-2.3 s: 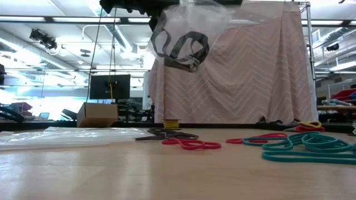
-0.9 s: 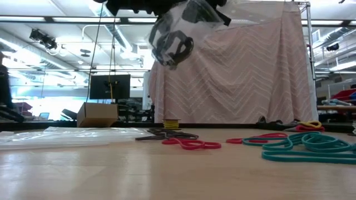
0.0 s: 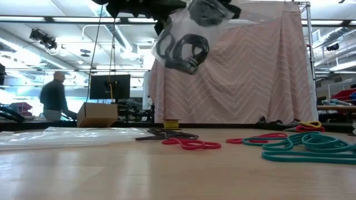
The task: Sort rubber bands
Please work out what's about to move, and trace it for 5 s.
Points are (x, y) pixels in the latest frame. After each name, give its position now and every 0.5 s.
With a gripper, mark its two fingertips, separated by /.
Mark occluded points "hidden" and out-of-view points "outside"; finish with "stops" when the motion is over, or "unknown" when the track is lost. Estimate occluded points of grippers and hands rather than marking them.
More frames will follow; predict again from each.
bundle of black rubber bands: (184, 52) (188, 48) (188, 44) (185, 46) (185, 46) (185, 47) (185, 47) (186, 49) (187, 51) stops
black rubber band: (206, 13) (211, 7) (214, 8) (213, 12) (213, 13) (212, 14) (212, 15) (209, 17) (205, 20) (201, 23) (202, 28)
robot's left gripper: (185, 6)/(185, 6) (186, 4)/(186, 4) outside outside outside outside (186, 1)/(186, 1) (186, 0)/(186, 0) (186, 1)/(186, 1) (186, 6)/(186, 6) (188, 2)/(188, 2)
robot's right gripper: (193, 8)/(192, 17) outside outside/(238, 2) (234, 7)/(235, 13) (238, 10)/(239, 15) (238, 8)/(239, 13) (243, 7)/(244, 12) (238, 20)/(240, 23) (222, 8)/(222, 8) (200, 7)/(200, 7) (194, 32)/(194, 32)

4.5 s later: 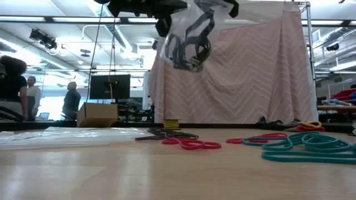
clear zip bag: (193, 31) (193, 31) (192, 31) (197, 22) (192, 14) (199, 22) (198, 24) (196, 27) (197, 29) stops
bundle of black rubber bands: (187, 53) (185, 52) (183, 52) (191, 37) (185, 27) (192, 37) (192, 39) (192, 41) (192, 43) (192, 46) (191, 46)
black rubber band: (201, 23) (202, 28) (204, 32) (208, 24) (200, 19) (209, 25) (209, 28) (210, 31) (210, 33) (210, 34) (209, 36)
robot's left gripper: (186, 6)/(186, 6) (188, 2)/(188, 2) (187, 5)/(187, 5) outside outside outside outside (193, 0)/(193, 0) stops
robot's right gripper: (200, 7)/(200, 7) (194, 32)/(194, 32) outside/(205, 5) outside outside outside outside/(220, 2) (223, 12)/(223, 12) (210, 25)/(210, 25) (205, 19)/(205, 19) (211, 19)/(211, 19)

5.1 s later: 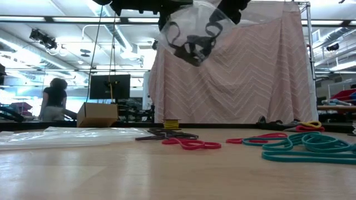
clear zip bag: (197, 32) (195, 30) (200, 32) (199, 33) (198, 34) (197, 36) (198, 38) (201, 39) (198, 39) (196, 36) (195, 33)
bundle of black rubber bands: (190, 46) (188, 46) (194, 48) (194, 49) (194, 50) (194, 51) (194, 53) (196, 54) (190, 55) (189, 51) (190, 47)
black rubber band: (209, 37) (207, 36) (212, 34) (213, 35) (213, 38) (214, 40) (216, 41) (218, 41) (214, 42) stops
robot's left gripper: (193, 3)/(193, 3) (193, 3)/(193, 3) (192, 5)/(192, 5) (192, 5)/(192, 5) (192, 4)/(192, 4) (192, 4)/(192, 4) (191, 6)/(190, 0) (189, 14)/(190, 11) (190, 12)/(190, 12) (190, 7)/(190, 7) (192, 1)/(192, 1)
robot's right gripper: (210, 22)/(210, 22) (206, 26)/(206, 26) (216, 4)/(216, 4) outside outside/(196, 9) (196, 11)/(196, 11) (199, 14)/(199, 14) (199, 13)/(199, 13) (196, 4)/(196, 6) outside/(195, 6) outside/(195, 4)

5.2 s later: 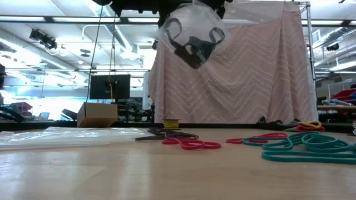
clear zip bag: (195, 33) (195, 30) (196, 30) (196, 31) (194, 32) (192, 33) (187, 32) (182, 27) (178, 21) (175, 15) (173, 14)
bundle of black rubber bands: (191, 46) (192, 41) (193, 42) (192, 43) (190, 45) (185, 46) (176, 44) (171, 39) (167, 33) (163, 27) (163, 26)
black rubber band: (211, 41) (213, 37) (214, 37) (214, 38) (213, 40) (210, 42) (203, 43) (198, 38) (192, 31) (186, 24) (184, 20)
robot's left gripper: (192, 1)/(192, 1) outside outside outside outside (194, 0)/(194, 0) outside outside outside outside outside
robot's right gripper: outside/(195, 2) outside/(195, 1) outside outside (194, 1)/(194, 1) (197, 7)/(197, 7) (199, 9)/(199, 9) (201, 12)/(201, 12) stops

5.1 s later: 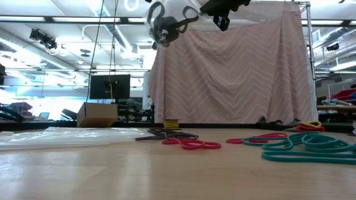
clear zip bag: (172, 14) (172, 13) (196, 46) (212, 71) (227, 107) (217, 107) (240, 121) (234, 123) stops
bundle of black rubber bands: (164, 26) (162, 24) (197, 57) (214, 80) (229, 115) (215, 115) (231, 123) stops
black rubber band: (184, 20) (181, 18) (198, 40) (215, 65) (233, 102) (221, 101) (246, 119) (241, 124) stops
robot's left gripper: outside outside outside outside outside outside outside outside (172, 27)/(174, 19) (172, 32)/(173, 22) (118, 90)/(117, 84)
robot's right gripper: (202, 14)/(202, 14) (201, 15)/(201, 15) (201, 21)/(201, 21) (219, 49)/(219, 49) (238, 85)/(238, 85) (231, 86)/(231, 86) (262, 112)/(264, 112) (243, 90)/(251, 95) (243, 34)/(246, 45) (226, 12)/(226, 26) (189, 42)/(193, 56)

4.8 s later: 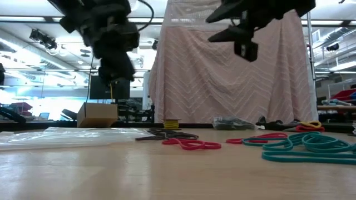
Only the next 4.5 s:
clear zip bag: (89, 134) (89, 134) (89, 134) (91, 135) (95, 135) (131, 104) (156, 19) (163, 14) (171, 10) (177, 6)
robot's left gripper: (132, 80)/(133, 73) (112, 91)/(111, 83) (82, 120)/(82, 116) (74, 132)/(72, 128) (67, 133)/(66, 131) (98, 80)/(98, 79) outside outside outside outside
robot's right gripper: (206, 24)/(208, 40) (174, 50)/(179, 64) (179, 60)/(184, 70) (184, 70)/(189, 79) (186, 72)/(190, 81) (179, 57)/(183, 68) outside outside outside outside

